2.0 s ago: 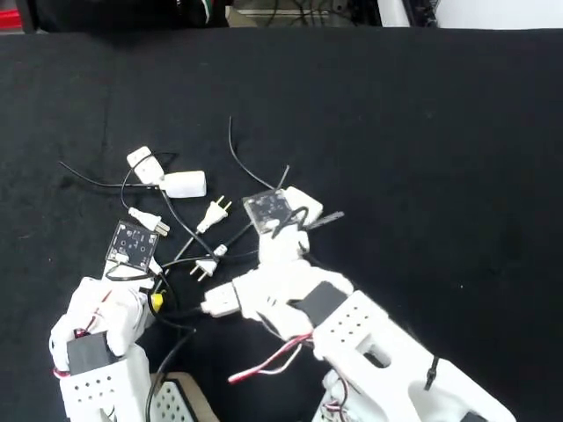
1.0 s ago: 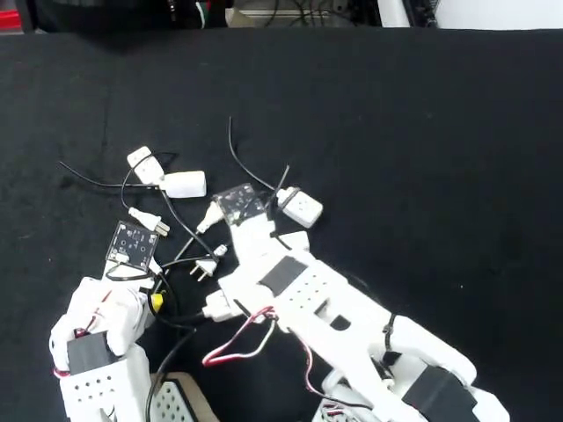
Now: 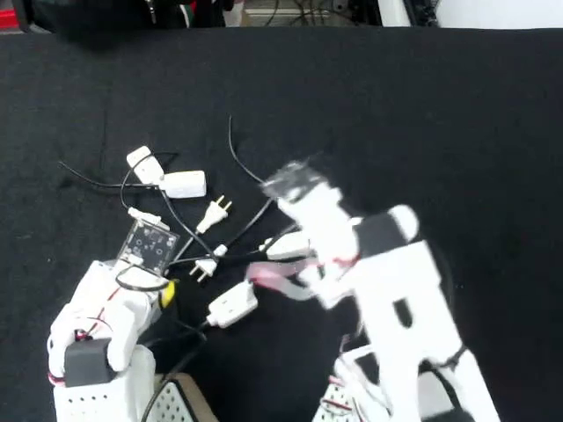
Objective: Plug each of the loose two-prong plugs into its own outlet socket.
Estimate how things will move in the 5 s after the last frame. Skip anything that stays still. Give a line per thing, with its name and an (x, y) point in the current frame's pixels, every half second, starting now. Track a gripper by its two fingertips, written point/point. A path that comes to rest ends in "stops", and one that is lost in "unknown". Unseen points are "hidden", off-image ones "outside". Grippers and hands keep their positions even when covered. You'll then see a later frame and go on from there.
white outlet socket with black cord: (232, 304) (233, 305) (232, 303) (232, 300) (233, 300) (233, 300) (233, 299) (230, 295) (179, 285) (119, 257) (101, 215)
left gripper: (174, 282)/(156, 279) (216, 309)/(194, 289) (243, 320)/(219, 291) (244, 314)/(223, 288) (241, 317)/(222, 289) (240, 317)/(222, 289) (239, 317)/(222, 289) (236, 312)/(220, 284) (194, 289)/(168, 275) (134, 253)/(107, 249) (115, 211)/(88, 210)
right gripper: (302, 281)/(329, 275) (345, 263)/(369, 261) (369, 254)/(391, 253) (367, 256)/(389, 255) stops

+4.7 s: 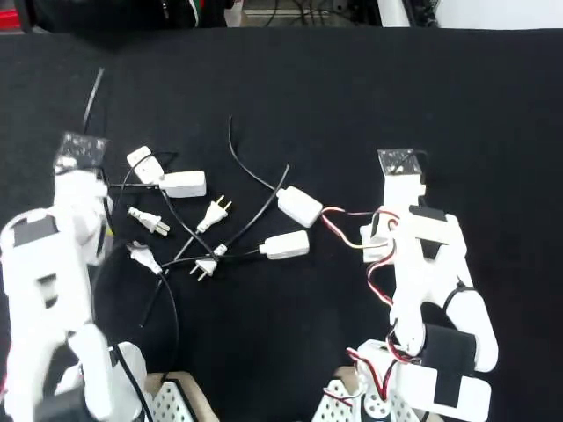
white outlet socket with black cord: (95, 244) (104, 195) (112, 155) stops
white outlet socket with black cord: (286, 245) (286, 245) (286, 245) (286, 245) (286, 245) hidden hidden hidden hidden hidden (284, 232)
left gripper: (110, 237)/(83, 237) (118, 194)/(92, 192) (129, 158)/(100, 155) (148, 152)/(102, 150) (223, 225)/(187, 214) (252, 249)/(224, 231) (267, 256)/(245, 232) (275, 258)/(258, 232) (275, 254)/(259, 229) (274, 249)/(261, 227) (274, 246)/(262, 225)

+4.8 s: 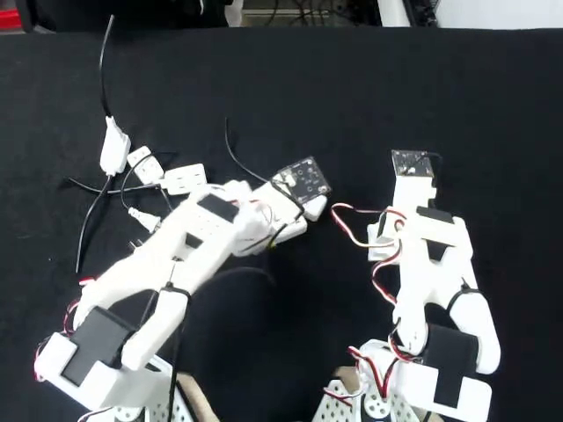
white outlet socket with black cord: (284, 231) (285, 233) (285, 235) (284, 237) (276, 242) hidden hidden hidden (236, 285) (236, 285) (241, 304)
left gripper: (274, 246)/(262, 225) (274, 247)/(262, 225) (275, 247)/(261, 224) (285, 253)/(268, 227) (289, 252)/(273, 230) (282, 260)/(268, 237) (245, 285)/(233, 261) (230, 325)/(218, 296) (239, 354)/(227, 309) (219, 270)/(199, 262) (230, 331)/(217, 309)

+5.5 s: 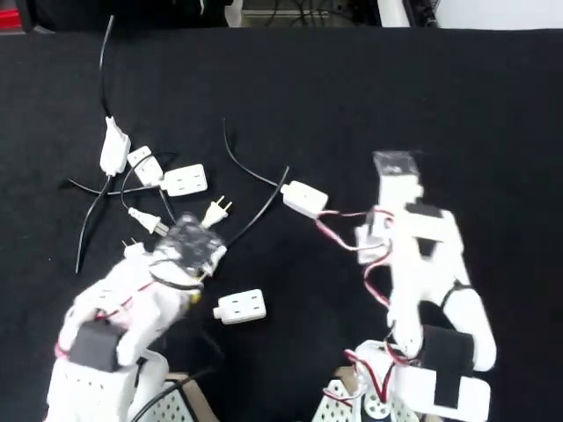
white two-prong plug with black cord: (208, 263) (208, 263) (208, 263) (208, 263) (208, 263) (208, 263) (208, 263) (213, 266) (244, 259) (292, 227) hidden
left gripper: (201, 296)/(183, 287) (180, 294)/(164, 287) (160, 291)/(146, 287) (148, 289)/(135, 287) stops
right gripper: (362, 260)/(384, 259) (311, 253)/(334, 251) (260, 245)/(284, 242) (228, 239)/(253, 236) (227, 233)/(253, 234) (227, 229)/(253, 232) (232, 226)/(252, 231) (240, 226)/(251, 229) (263, 216)/(270, 217) (301, 187)/(309, 186) (283, 196)/(290, 191)

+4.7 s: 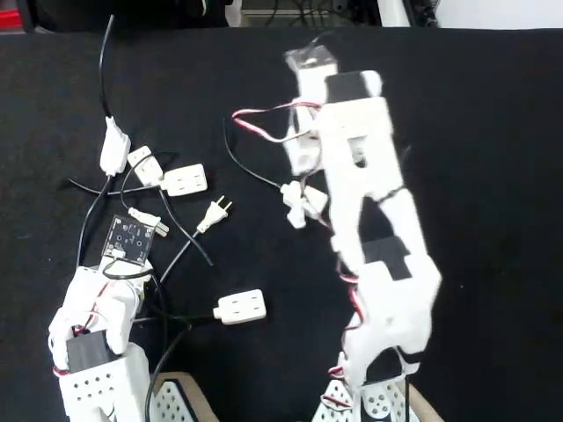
right gripper: (305, 174)/(313, 172) (268, 210)/(274, 204) (281, 209)/(288, 203) (285, 210)/(291, 203) (283, 207)/(289, 200) (281, 204)/(288, 197) (281, 207)/(287, 200) (281, 214)/(288, 207) (283, 225)/(291, 218) (288, 248)/(301, 236) (292, 250)/(308, 233)

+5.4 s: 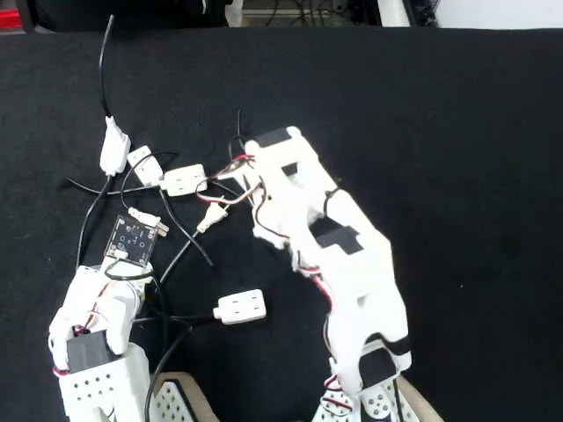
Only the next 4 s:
white two-prong plug with black cord: hidden hidden hidden hidden hidden (221, 185) (222, 190) (224, 205) (226, 219)
left gripper: (147, 293)/(135, 289) (147, 293)/(135, 289) (147, 293)/(135, 289) (147, 293)/(135, 289) (147, 293)/(135, 289) (157, 264)/(139, 260) (190, 244)/(166, 235) (217, 233)/(189, 218) (213, 224)/(179, 212)
right gripper: (289, 249)/(306, 229) (288, 243)/(300, 227) (287, 240)/(297, 228) (291, 238)/(301, 226) (285, 230)/(296, 219) (234, 206)/(251, 196) (214, 197)/(235, 190) (215, 208)/(236, 201) (218, 222)/(239, 214)

